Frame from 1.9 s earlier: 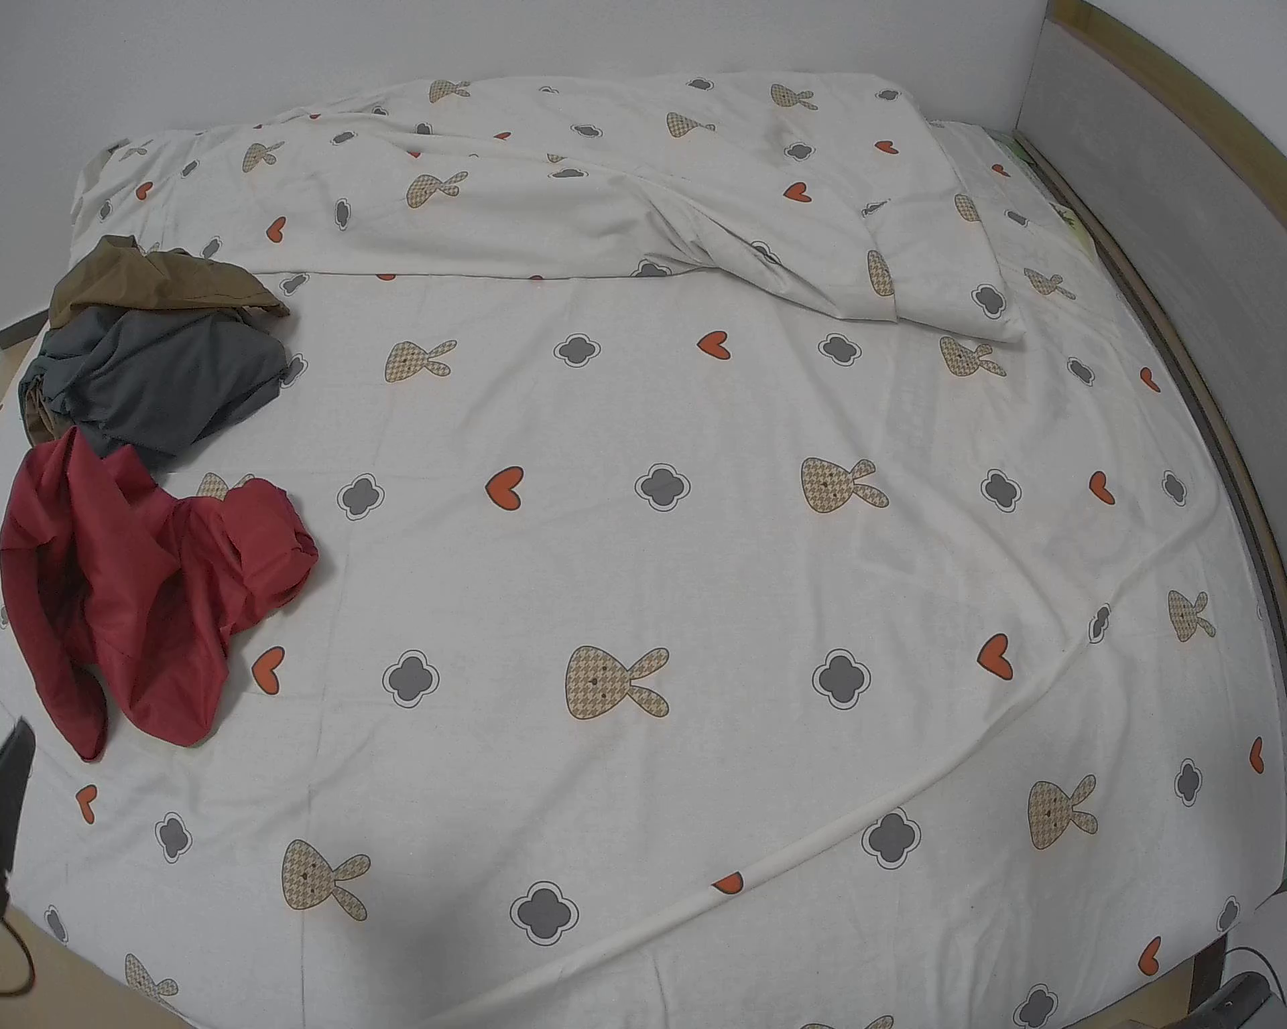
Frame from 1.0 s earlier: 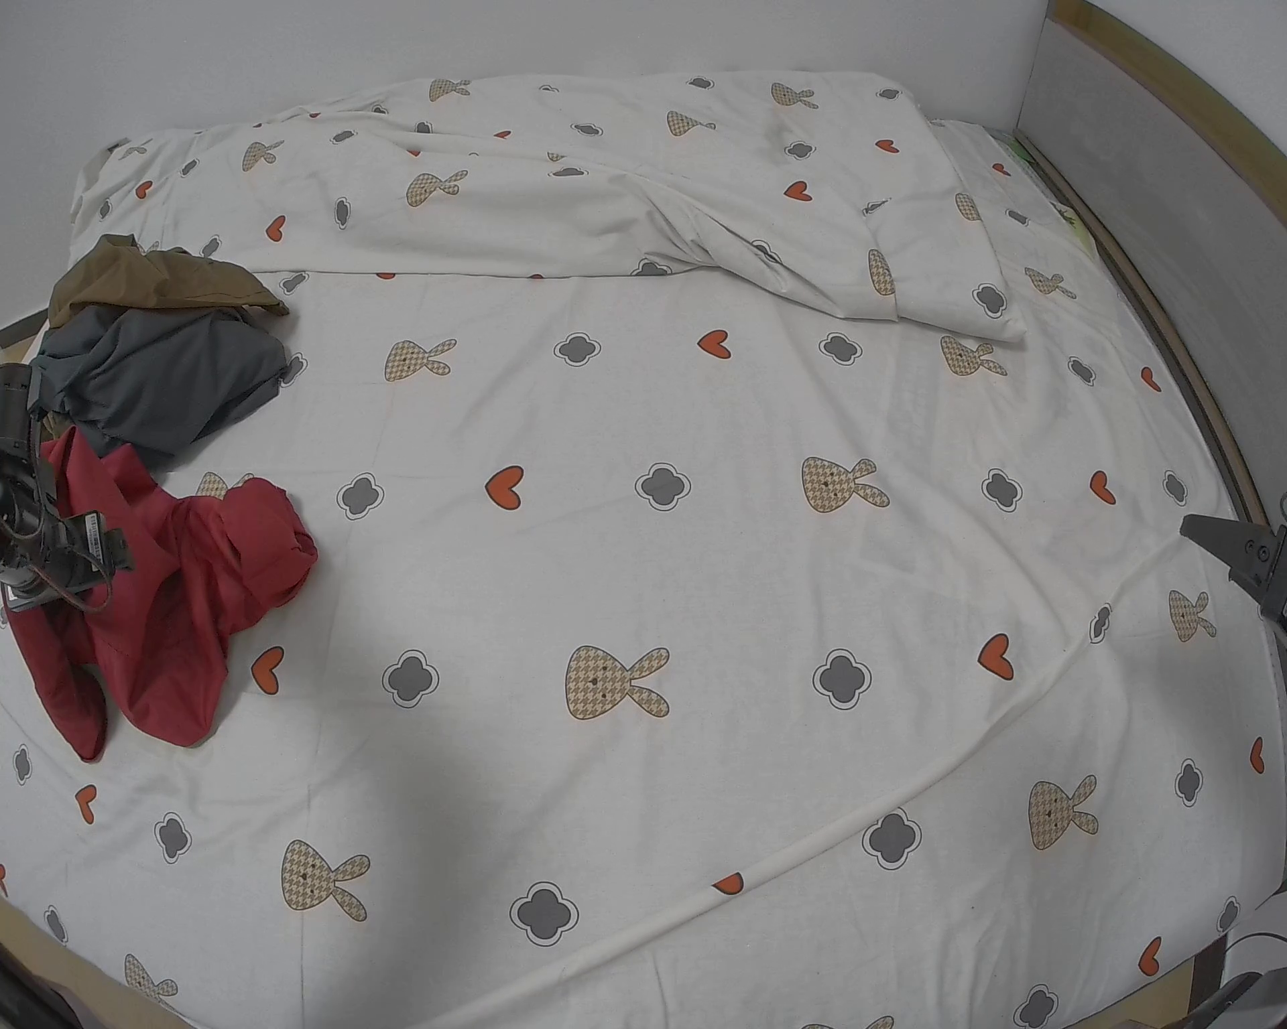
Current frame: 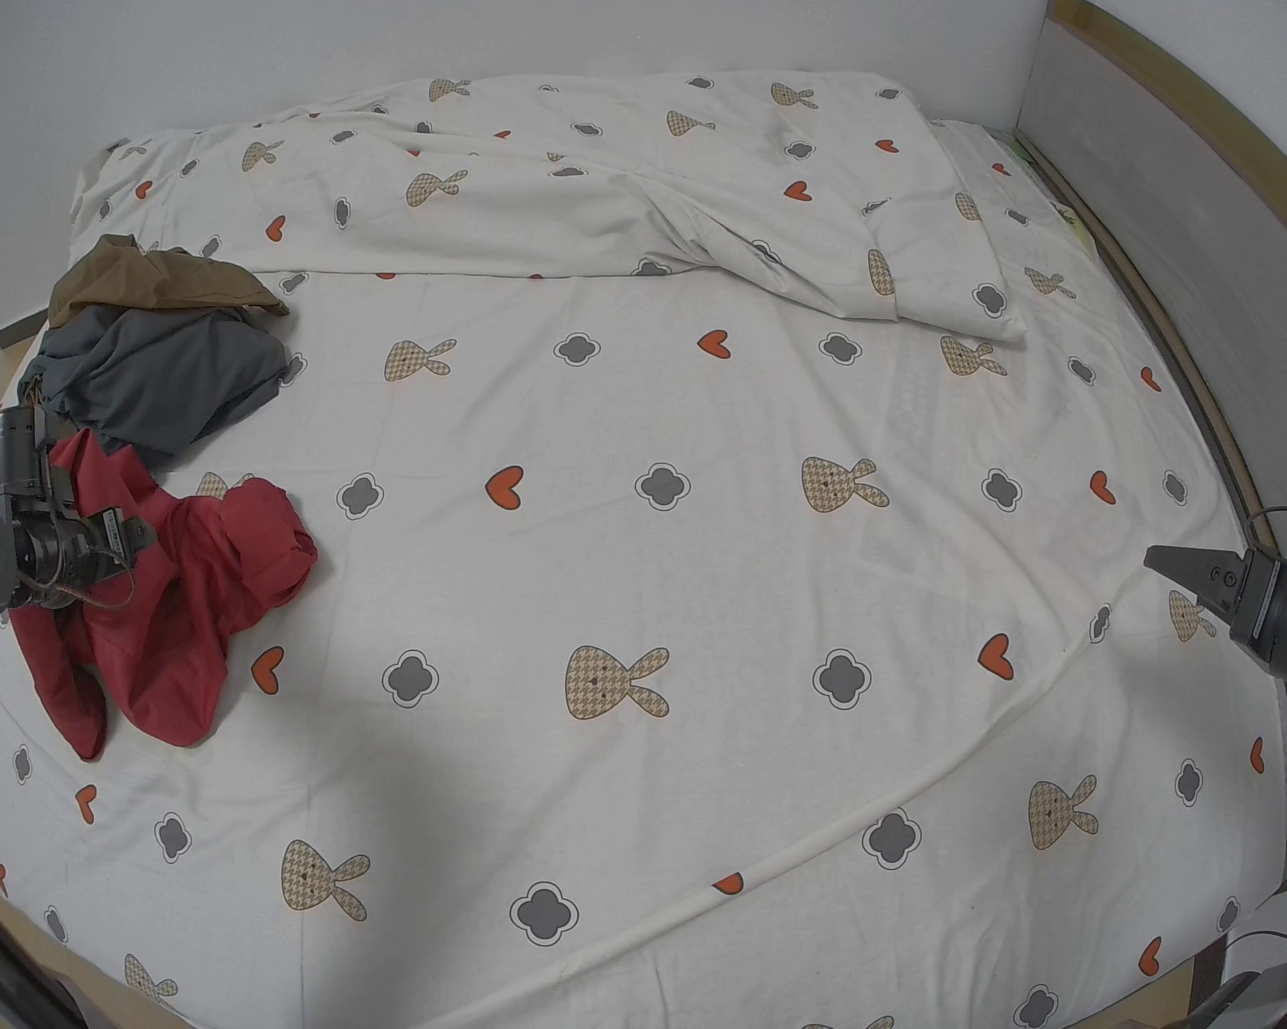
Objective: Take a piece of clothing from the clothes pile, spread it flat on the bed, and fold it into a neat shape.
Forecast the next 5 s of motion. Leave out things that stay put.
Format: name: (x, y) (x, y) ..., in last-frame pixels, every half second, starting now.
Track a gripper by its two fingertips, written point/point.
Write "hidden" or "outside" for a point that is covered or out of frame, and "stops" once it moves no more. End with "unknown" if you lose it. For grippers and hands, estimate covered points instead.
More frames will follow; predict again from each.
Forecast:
red shirt: (149, 583) (149, 583) (151, 583) (153, 583) (252, 521) (350, 459) (392, 485) (420, 534) (443, 575) (443, 586) (444, 597)
robot's left gripper: (84, 568)/(156, 536) (82, 569)/(155, 537) (86, 577)/(159, 545) (120, 566)/(125, 564) (148, 513)/(152, 511) (263, 244)/(268, 240) (292, 166)/(295, 159) (348, 404)/(353, 400) (371, 360)/(376, 356) (311, 420)/(410, 350) (188, 473)/(283, 449)
robot's right gripper: (1155, 552)/(1205, 597) (1155, 554)/(1204, 599) (1153, 559)/(1203, 603) (1154, 559)/(1203, 603) (1152, 560)/(1201, 603) (1150, 567)/(1198, 608) (1132, 591)/(1180, 624) (1076, 658)/(1130, 670) (1013, 722)/(1077, 721) (891, 627)/(970, 643) (675, 571)/(770, 589)

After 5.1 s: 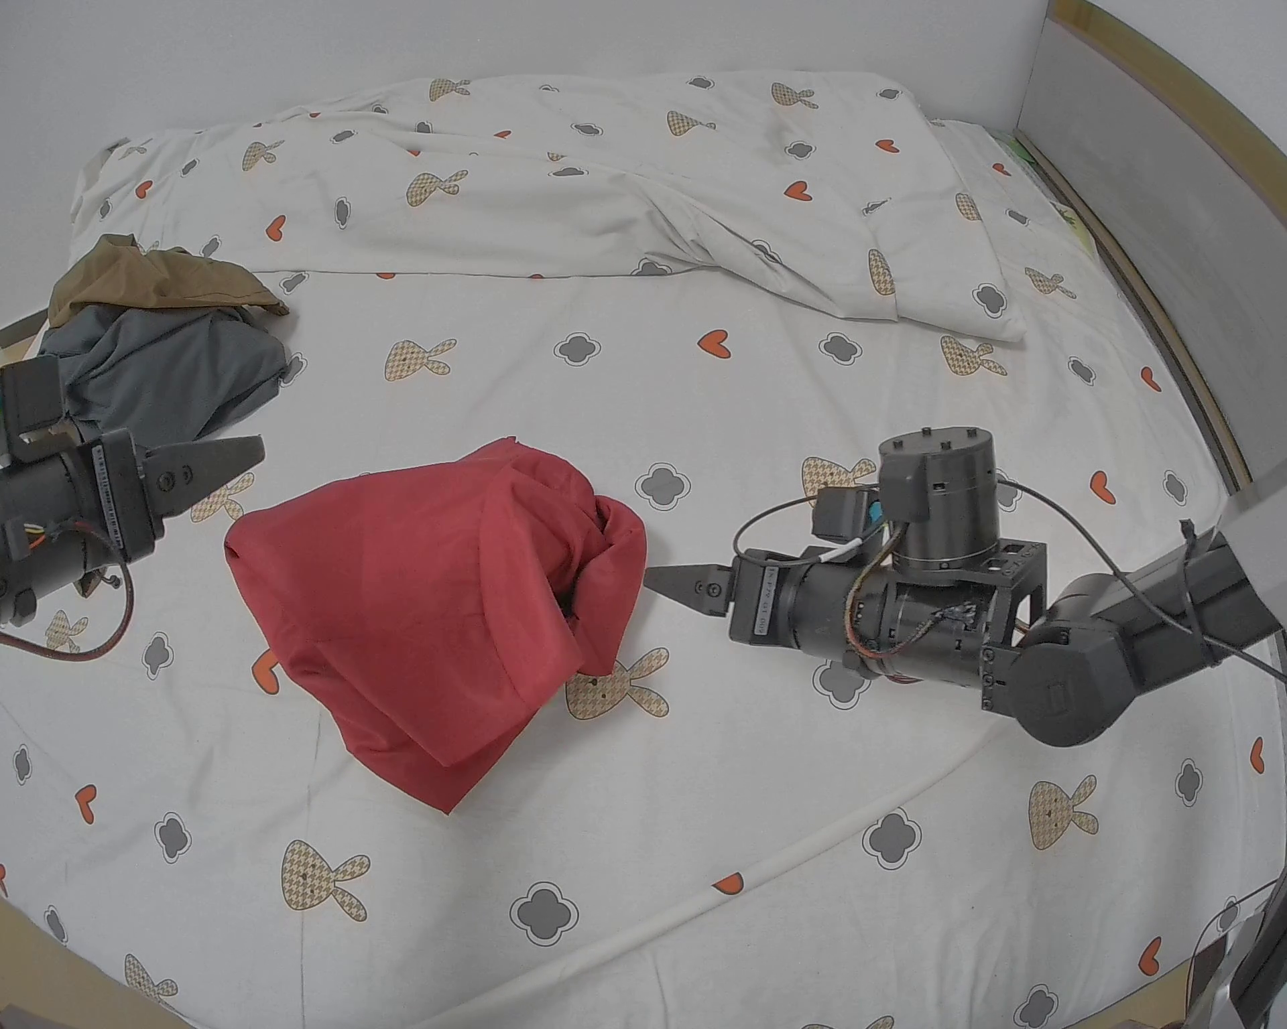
red shirt: (444, 599) (444, 599) (444, 599) (442, 599) (484, 579) (705, 574) (814, 620) (800, 669) (796, 633) (764, 659) (736, 698)
robot's left gripper: (169, 468)/(262, 443) (144, 463)/(233, 436) (148, 472)/(238, 446) (153, 482)/(243, 459) (158, 488)/(249, 467) (160, 489)/(252, 471) (161, 492)/(254, 476) (163, 492)/(256, 477) (172, 498)/(266, 484) (179, 504)/(274, 491) (185, 510)/(281, 498)
robot's right gripper: (650, 566)/(746, 584) (553, 565)/(650, 609) (479, 596)/(578, 649) (522, 604)/(530, 609) (670, 462)/(675, 467) (1077, 359)/(1078, 366) outside (1217, 445)/(1218, 448) (1147, 312)/(1150, 317) (1148, 500)/(1150, 503) (1171, 797)/(1173, 781)

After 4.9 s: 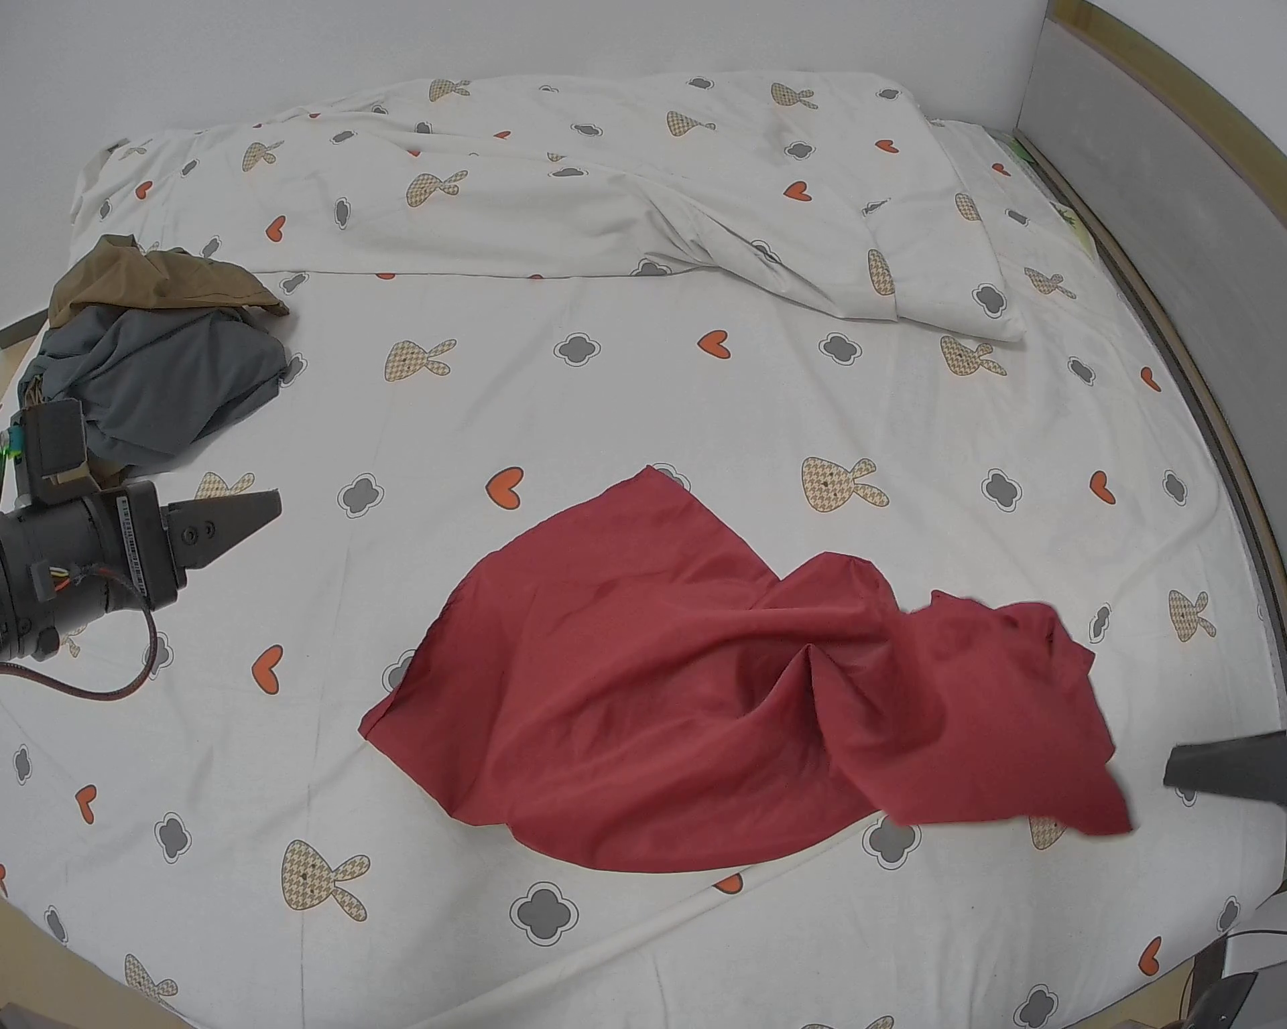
red shirt: (740, 695) (722, 707) (722, 707) (722, 707) (722, 707) (722, 707) (724, 704) (791, 634) (818, 605) (804, 614) (796, 617)
robot's left gripper: (184, 509)/(279, 496) (204, 520)/(300, 508) (311, 577)/(397, 565) (325, 597)/(409, 584) stops
robot's right gripper: (1183, 767)/(1181, 760) (1107, 800)/(1142, 775) (1026, 654)/(1091, 653) (996, 628)/(1057, 638) (1007, 622)/(1066, 636) (973, 636)/(1014, 658) (992, 644)/(996, 647) (1099, 483)/(1103, 485) (1116, 443)/(1121, 446) (1078, 427)/(1104, 440) (1062, 393)/(1118, 439)

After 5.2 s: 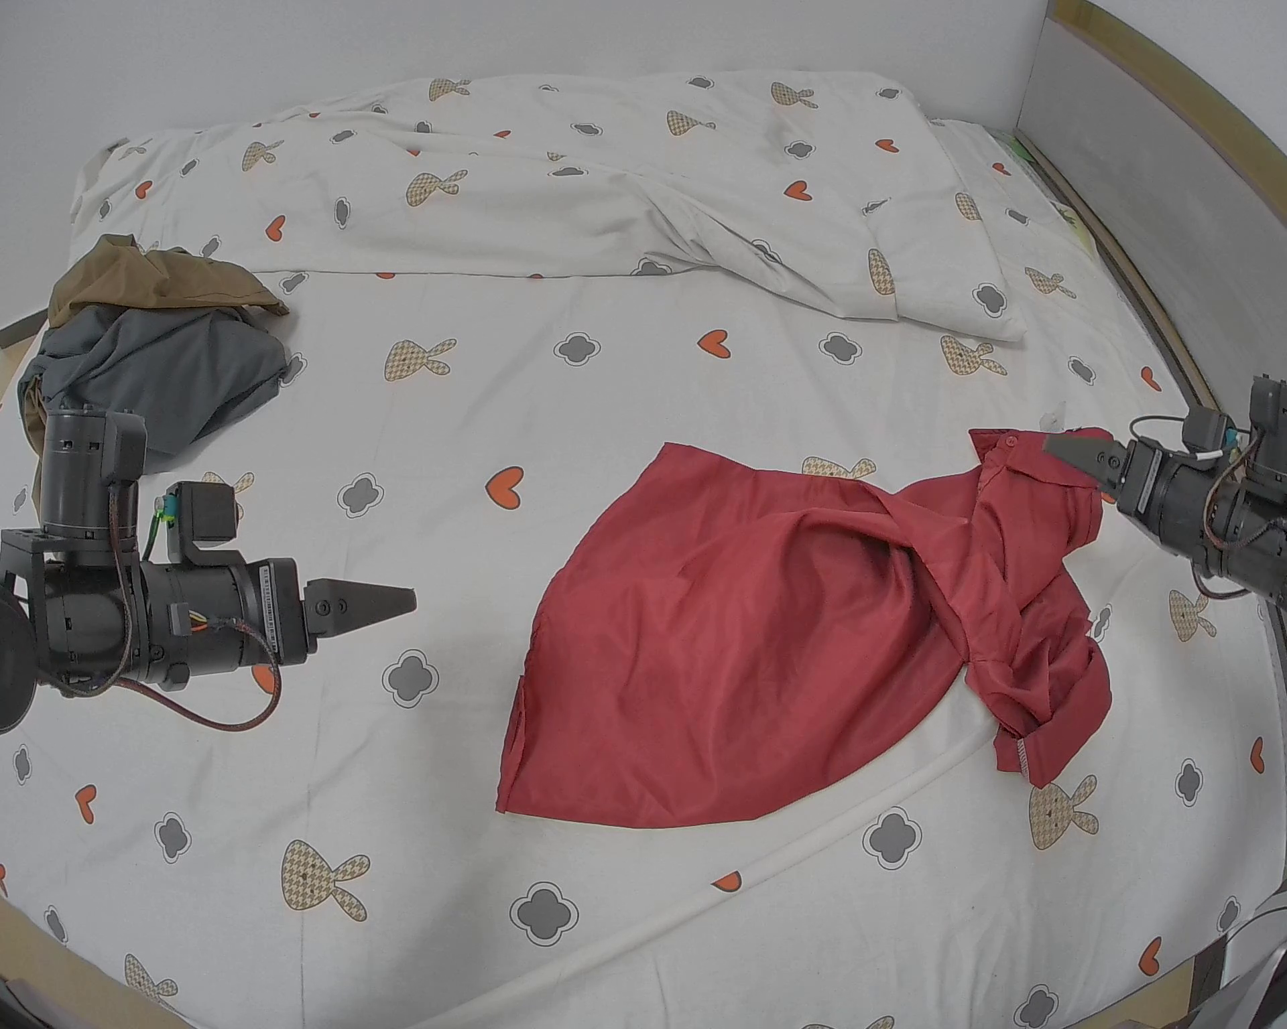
red shirt: (796, 617) (796, 617) (796, 617) (818, 614) (839, 611) (856, 610) (854, 613) (852, 617) (848, 620) (843, 621) (838, 622)
robot's left gripper: (329, 604)/(413, 594) (328, 604)/(412, 594) (329, 606)/(414, 596) (330, 607)/(414, 597) (331, 608)/(415, 599) (332, 608)/(417, 599) (369, 618)/(456, 611) (480, 561)/(573, 585) (561, 543)/(653, 617) (659, 543)/(749, 620) (729, 588)/(787, 642)
robot's right gripper: (1052, 439)/(1106, 483) (1071, 486)/(1124, 519) (1057, 480)/(1110, 512) (1065, 494)/(1068, 496) (1153, 428)/(1156, 430) (1221, 393)/(1223, 397) (1242, 381)/(1243, 385) (1198, 423)/(1200, 427) (1176, 446)/(1178, 449) (1152, 467)/(1155, 470) (1141, 477)/(1143, 481)

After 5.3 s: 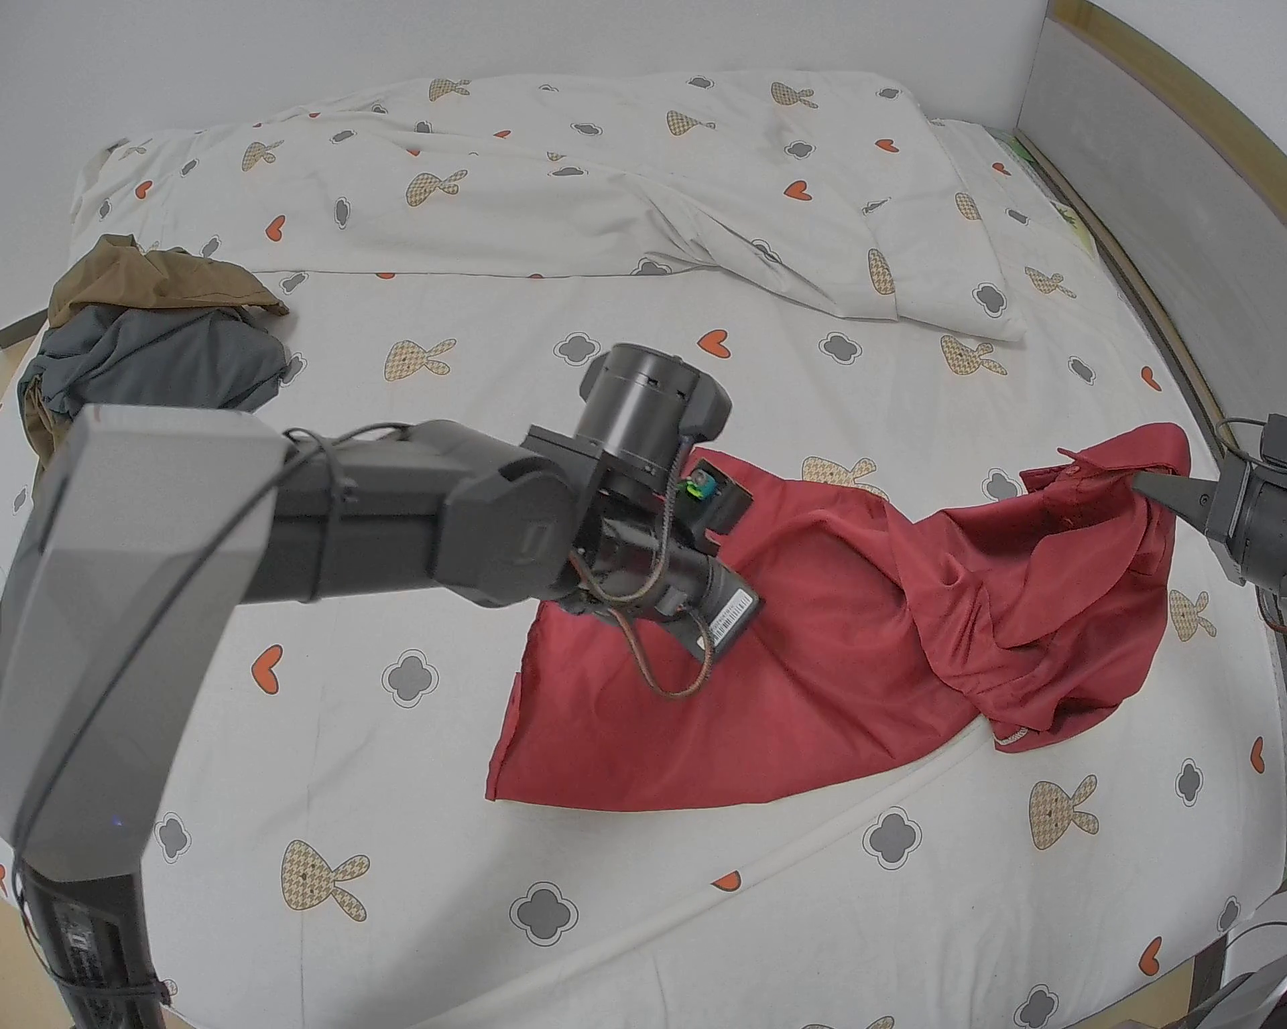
red shirt: (834, 623) (783, 631) (752, 680) (743, 694) (740, 695) (740, 695) (740, 695) (720, 680) (733, 690) (700, 737) (703, 746)
robot's left gripper: (730, 585)/(734, 589) (570, 586)/(575, 590) (427, 745)/(437, 756) (449, 781)/(553, 908) (530, 614)/(618, 727) (558, 550)/(631, 635) (567, 605)/(587, 628) (534, 528)/(537, 532) (430, 574)/(435, 580) (358, 932)/(362, 940) (356, 984)/outside
robot's right gripper: (1141, 478)/(1143, 481) (1132, 485)/(1135, 488) (1115, 500)/(1118, 503) (1104, 510)/(1107, 513) (1092, 523)/(1095, 525) (1092, 525)/(1095, 528) (1093, 524)/(1096, 527) (1093, 525)/(1096, 528) (1088, 529)/(1091, 532) (1073, 545)/(1076, 547) (1059, 560)/(1061, 562)

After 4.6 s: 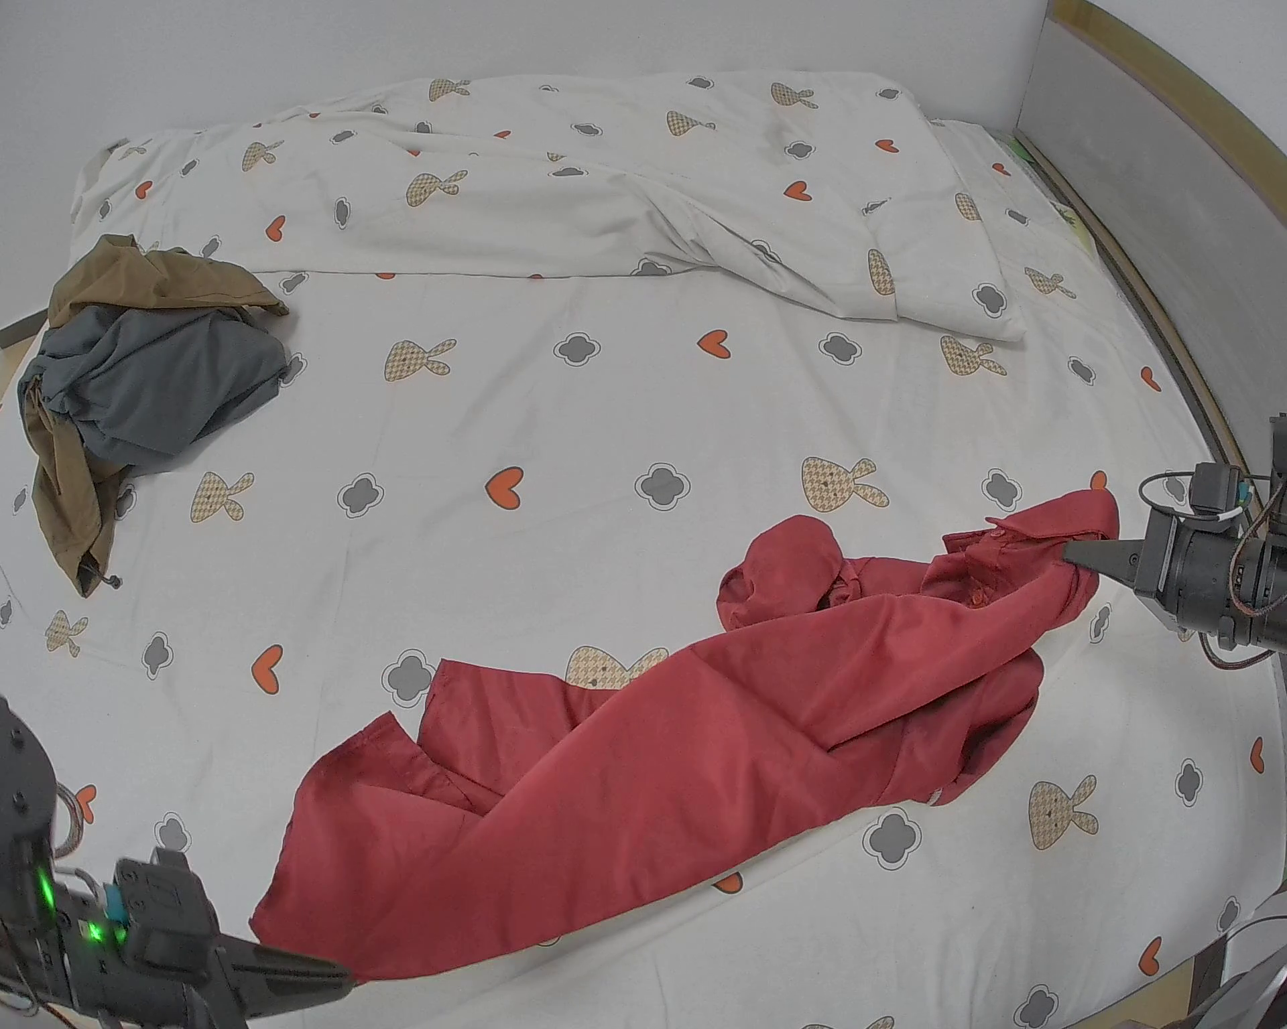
red shirt: (690, 748) (706, 746) (715, 740) (723, 735) (732, 730) (732, 730) (702, 709) (654, 678) (620, 653) (615, 646) (622, 659)
robot's left gripper: (349, 965)/(352, 973) (361, 974)/outside (364, 800)/(461, 914) (425, 639)/(501, 689) (442, 657)/(511, 700) (484, 684)/(487, 686) (434, 584)/(438, 586) (392, 452)/(396, 453) (361, 378)/(366, 379) (350, 364)/(382, 365) (341, 431)/(416, 438)
robot's right gripper: (1070, 548)/(1073, 550) (1058, 561)/(1061, 563) (1082, 533)/(1084, 535) (1108, 510)/(1110, 513) (1109, 510)/(1112, 513) (1106, 514)/(1108, 517) (1103, 517)/(1105, 520) (1094, 526)/(1097, 528) (1085, 534)/(1088, 537) (1068, 554)/(1071, 556) (1057, 567)/(1061, 569)

